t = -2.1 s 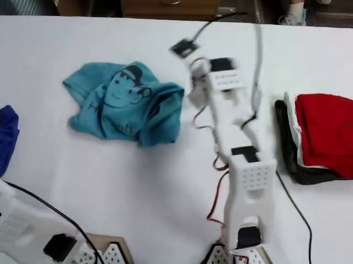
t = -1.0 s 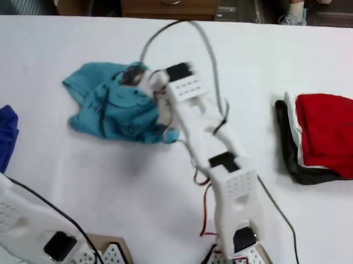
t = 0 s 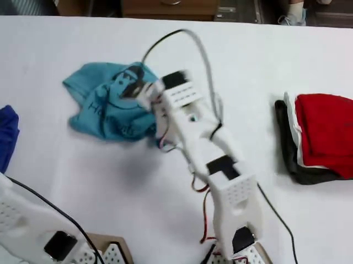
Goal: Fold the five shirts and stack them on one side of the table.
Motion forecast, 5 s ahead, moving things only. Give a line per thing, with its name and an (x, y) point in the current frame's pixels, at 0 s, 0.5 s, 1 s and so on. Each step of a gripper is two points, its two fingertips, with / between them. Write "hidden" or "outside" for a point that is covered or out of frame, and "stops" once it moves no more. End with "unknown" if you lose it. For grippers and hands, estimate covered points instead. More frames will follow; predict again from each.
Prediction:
teal printed T-shirt: (127, 103) (127, 103) (127, 103) (127, 103) (131, 102) (152, 112) (169, 121) (180, 114) (187, 109) stops
left gripper: outside outside outside outside outside outside (79, 129)/(62, 122) (127, 148)/(109, 133) (162, 154)/(143, 135) (173, 147)/(156, 132) (180, 152)/(168, 141)
right gripper: (170, 135)/(184, 123) (174, 136)/(183, 128) (180, 136)/(186, 131) (174, 139)/(179, 135) (192, 117)/(197, 114) (197, 79)/(202, 75) (212, 67)/(216, 63) (236, 52)/(240, 49) (250, 43)/(255, 40) stops

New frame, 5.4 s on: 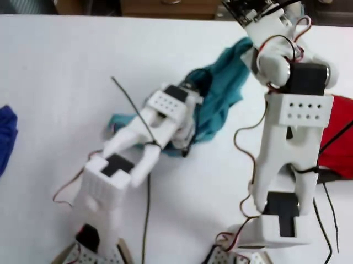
teal printed T-shirt: (188, 108) (178, 104) (167, 100) (159, 102) (158, 129) (156, 153) (153, 161) (154, 162) (148, 162) (145, 164) (145, 164)
left gripper: (185, 156)/(178, 148) (145, 123)/(139, 118) (105, 90)/(100, 87) (71, 65)/(66, 63) (60, 72)/(55, 70) (62, 82)/(57, 80) (99, 104)/(94, 104) (86, 121)/(82, 121) (71, 123)/(67, 122) (70, 123)/(66, 123) (76, 123)/(71, 123)
right gripper: (250, 45)/(255, 41) (251, 56)/(256, 51) (251, 67)/(258, 61) (252, 79)/(259, 71) (254, 89)/(261, 82) (246, 106)/(253, 99) (214, 134)/(223, 127) (237, 114)/(256, 97) (201, 138)/(216, 126) (182, 154)/(191, 146) (194, 155)/(201, 149)

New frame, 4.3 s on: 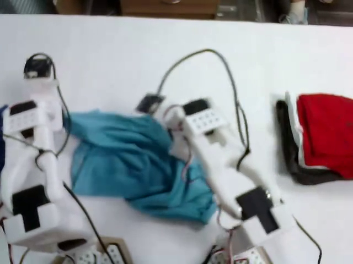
left gripper: (67, 123)/(62, 123) (76, 123)/(71, 123) (76, 123)/(71, 123) (76, 124)/(72, 123) (76, 124)/(72, 123) (77, 124)/(72, 123) (77, 124)/(73, 123) (77, 124)/(73, 123) (78, 123)/(73, 123) (78, 123)/(73, 123) (80, 127)/(73, 125)
right gripper: (176, 153)/(188, 144) (191, 155)/(197, 151) (197, 156)/(207, 148) (193, 162)/(204, 153) (190, 165)/(198, 158) (192, 161)/(198, 157) (192, 161)/(197, 157) (190, 166)/(195, 161) (188, 170)/(194, 166) (187, 164)/(192, 160) (195, 129)/(200, 125)

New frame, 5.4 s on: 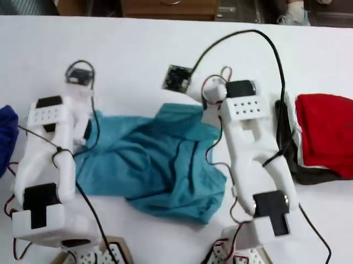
left gripper: (87, 140)/(71, 134) (88, 142)/(71, 135) (88, 144)/(71, 136) (88, 145)/(71, 136) (88, 145)/(71, 136) (88, 145)/(71, 136) (88, 145)/(71, 136) (88, 145)/(71, 136) (88, 145)/(71, 136) (88, 145)/(71, 136) (95, 143)/(86, 139)
right gripper: (209, 118)/(214, 114) (209, 120)/(214, 115) (208, 121)/(215, 116) (213, 114)/(222, 107) (214, 115)/(225, 105) (207, 116)/(221, 107) (205, 119)/(217, 111) (200, 116)/(213, 107) (201, 117)/(207, 113) (201, 116)/(206, 112) (199, 112)/(204, 108)

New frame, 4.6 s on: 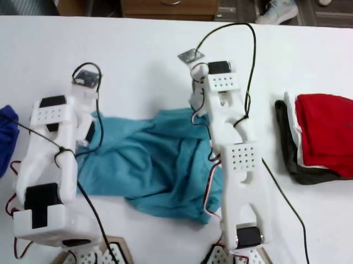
teal printed T-shirt: (152, 161) (152, 160) (158, 152) (164, 145) (167, 142) (167, 147) (176, 155) (177, 154) stops
left gripper: (88, 145)/(71, 136) (97, 143)/(89, 139) (94, 132)/(88, 129) (92, 122)/(87, 120) (89, 110)/(84, 109) (87, 112)/(80, 109) (100, 162)/(81, 152) (103, 164)/(77, 149) (107, 155)/(88, 143) (111, 146)/(99, 138) (114, 149)/(102, 138)
right gripper: (201, 116)/(206, 112) (199, 111)/(204, 107) (206, 86)/(211, 82) (214, 61)/(218, 57) (219, 51)/(224, 48) (224, 66)/(230, 61) (237, 77)/(243, 73) (243, 70)/(249, 66) stops

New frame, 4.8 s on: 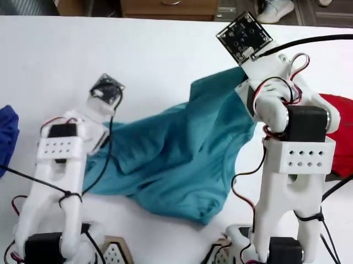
teal printed T-shirt: (177, 151) (177, 152) (178, 152) (178, 152) (179, 144) (181, 124) (185, 94) (200, 91) (204, 96) (201, 118) (205, 109)
left gripper: (107, 142)/(99, 135) (125, 160)/(108, 143) (134, 170)/(113, 149) (127, 165)/(115, 152) (116, 142)/(112, 138) (101, 106)/(96, 102) (77, 69)/(72, 65) (52, 70)/(47, 64) (33, 84)/(28, 78) (17, 94)/(13, 89) (23, 96)/(18, 90)
right gripper: (243, 70)/(249, 65) (243, 70)/(249, 65) (243, 70)/(249, 65) (243, 70)/(249, 65) (245, 57)/(251, 52) (248, 25)/(255, 20) (264, 0)/(272, 0) (290, 0)/(301, 0) (317, 0)/(329, 0) (312, 0)/(325, 0) (311, 0)/(324, 0)

